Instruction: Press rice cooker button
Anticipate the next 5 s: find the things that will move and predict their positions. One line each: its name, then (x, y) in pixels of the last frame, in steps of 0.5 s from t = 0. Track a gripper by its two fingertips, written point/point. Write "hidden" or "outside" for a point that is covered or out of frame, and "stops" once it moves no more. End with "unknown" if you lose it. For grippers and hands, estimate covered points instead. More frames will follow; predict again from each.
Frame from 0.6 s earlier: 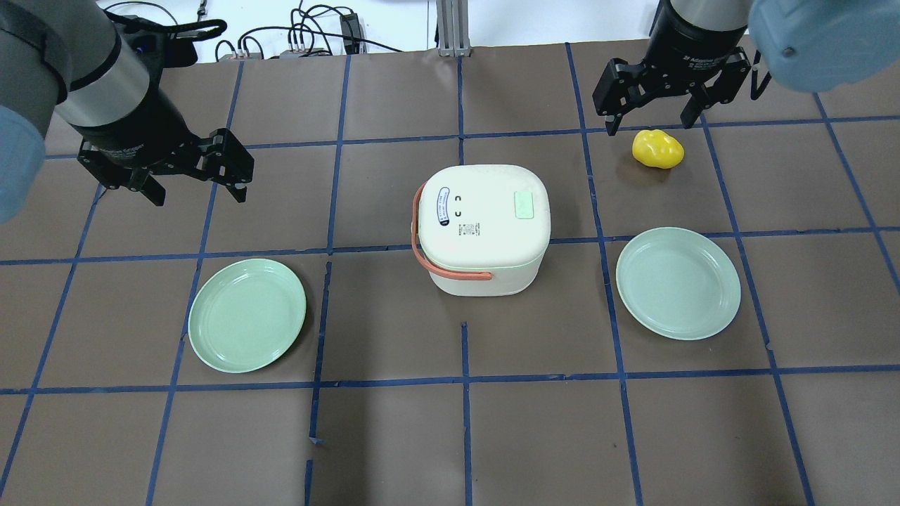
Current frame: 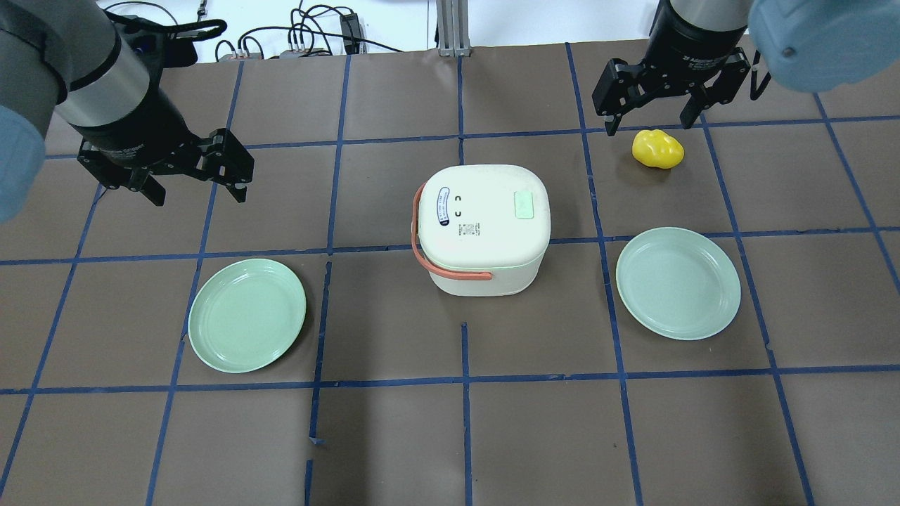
robot's right gripper: (613, 129)/(683, 123) (620, 130)/(657, 128) (617, 133)/(618, 133) (573, 147)/(574, 147) (546, 167)/(546, 167) (535, 175)/(536, 175) (529, 179)/(529, 179) (528, 191)/(528, 191) (526, 194)/(526, 194) stops

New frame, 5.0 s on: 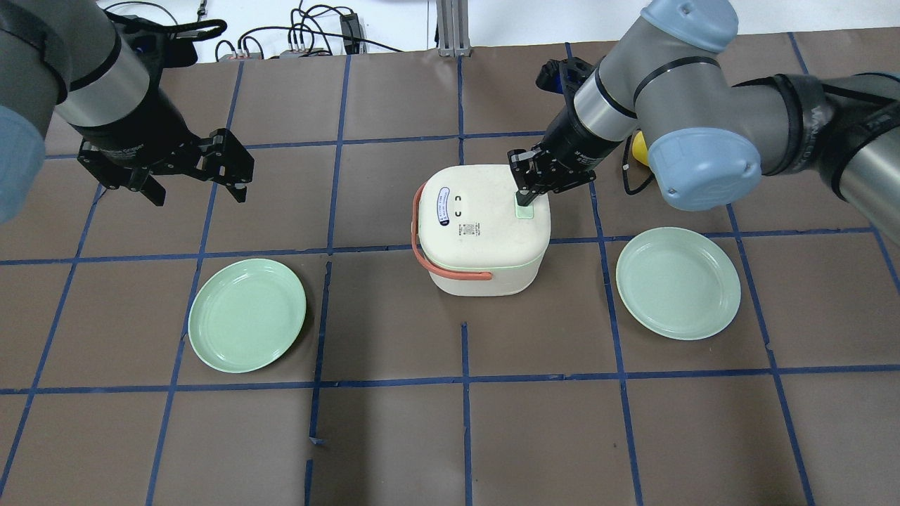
white rice cooker lid: (484, 216) (484, 216) (484, 216) (484, 215) (485, 214) (472, 201) (436, 182) (422, 180) stops
robot's right gripper: (522, 199)/(523, 199) (522, 197)/(522, 197) (521, 196)/(521, 196) (521, 195)/(521, 195) (522, 189)/(523, 189) (519, 164)/(553, 165) (552, 121)/(620, 119) (587, 109)/(660, 103) (623, 106)/(698, 103) (627, 126)/(701, 124) (627, 133)/(702, 130)

